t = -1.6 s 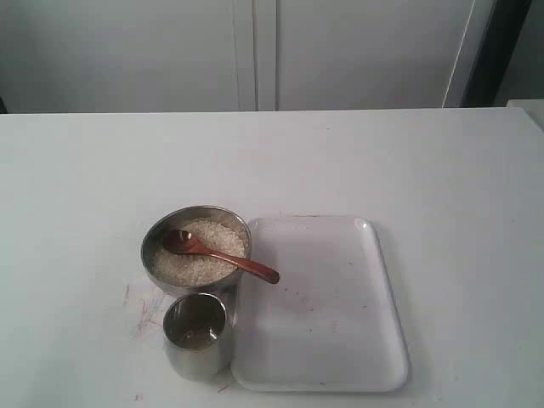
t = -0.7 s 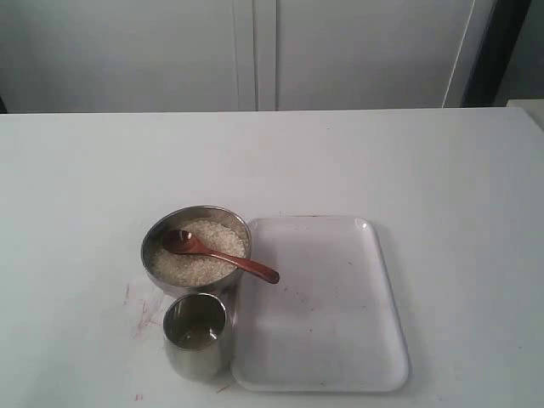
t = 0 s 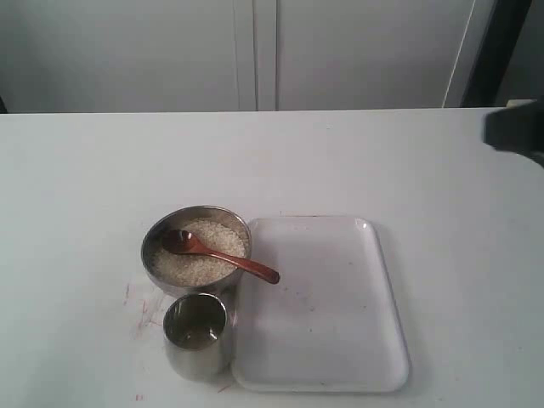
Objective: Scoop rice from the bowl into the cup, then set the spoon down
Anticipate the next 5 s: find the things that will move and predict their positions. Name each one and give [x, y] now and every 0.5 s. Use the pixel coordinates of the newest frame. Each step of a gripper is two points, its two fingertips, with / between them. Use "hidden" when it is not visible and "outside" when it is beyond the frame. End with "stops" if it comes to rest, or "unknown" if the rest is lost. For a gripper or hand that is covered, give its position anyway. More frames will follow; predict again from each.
brown wooden spoon: [218, 255] [218, 255] [218, 255] [218, 255] [218, 255] [218, 255] [218, 255] [218, 255] [218, 254] [207, 180] hidden
robot's right gripper: [486, 130]/[487, 130] [295, 156]/[295, 156] [242, 226]/[243, 226] [240, 241]/[250, 231] [235, 270]/[256, 228] [244, 296]/[259, 254] [249, 287]/[268, 248] [252, 301]/[273, 263] [255, 286]/[264, 269] [269, 227]/[278, 213] [309, 193]/[313, 173]

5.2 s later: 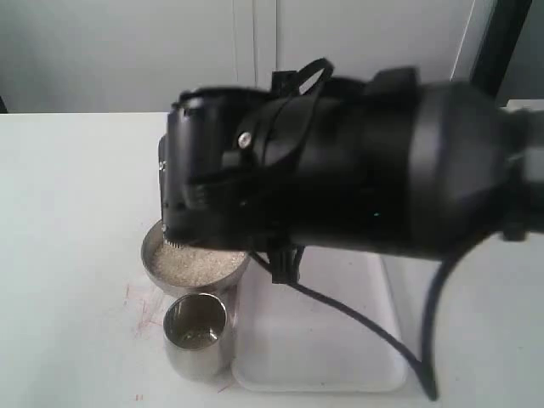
brown wooden spoon: hidden hidden hidden hidden hidden [212, 247] [207, 240] [199, 230] [209, 208] [238, 277] [261, 323]
robot's right gripper: [301, 189]/[301, 170] [293, 215]/[289, 199] [288, 215]/[286, 199] [286, 215]/[284, 199] [294, 247]/[293, 231] [274, 287]/[281, 272] [246, 266]/[255, 254] [242, 263]/[251, 251] [255, 238]/[264, 225] [338, 333]/[346, 311] [340, 358]/[347, 334]

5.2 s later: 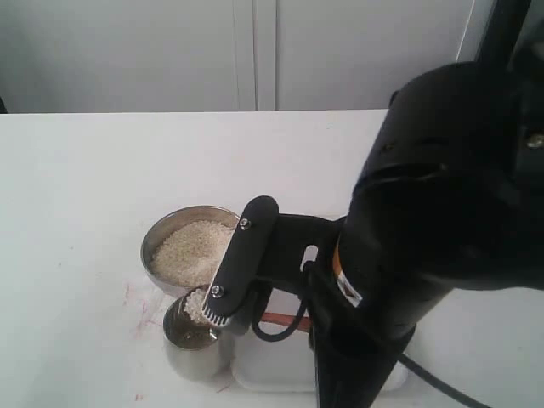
brown wooden spoon: [267, 318] [275, 299] [274, 298] [271, 294] [269, 291] [269, 289] [269, 286] [269, 280] [274, 285] [269, 285] [270, 275]
robot's right gripper: [337, 352]/[343, 330] [340, 323]/[343, 302] [339, 309]/[339, 288] [338, 288]/[336, 267] [334, 278]/[330, 258] [336, 264]/[331, 244] [328, 257]/[322, 238] [326, 243]/[319, 225] [326, 235]/[317, 218] [313, 230]/[303, 213] [313, 205]/[302, 189]

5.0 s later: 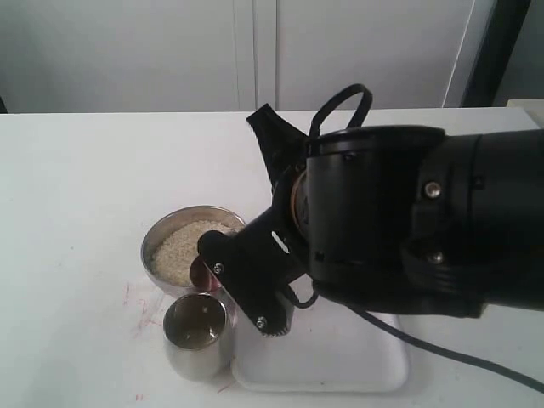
brown wooden spoon: [270, 275] [262, 247] [294, 192] [333, 231] [332, 254] hidden hidden hidden hidden hidden hidden
robot's right gripper: [313, 205]/[302, 189] [316, 203]/[310, 185] [358, 233]/[369, 214] [372, 347]/[394, 340] [337, 273]/[357, 272] [321, 321]/[339, 319] [312, 351]/[330, 350] [309, 319]/[326, 319] [322, 347]/[339, 346] [318, 342]/[334, 341] [313, 331]/[329, 329]

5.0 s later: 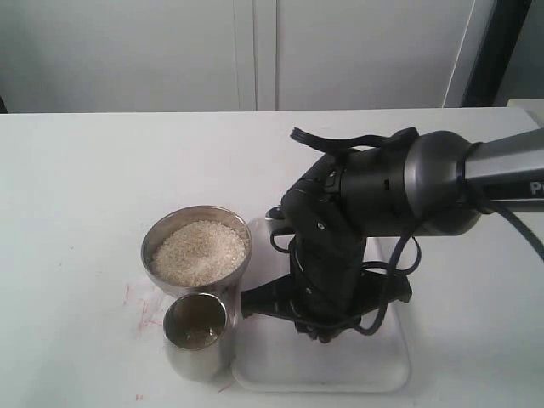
robot's right gripper: [314, 333]/[330, 331] [308, 329]/[330, 326] [339, 352]/[362, 345] [403, 388]/[408, 385] [466, 373]/[466, 373] [490, 356]/[490, 356] [417, 210]/[417, 210] [540, 165]/[541, 165] outside outside outside

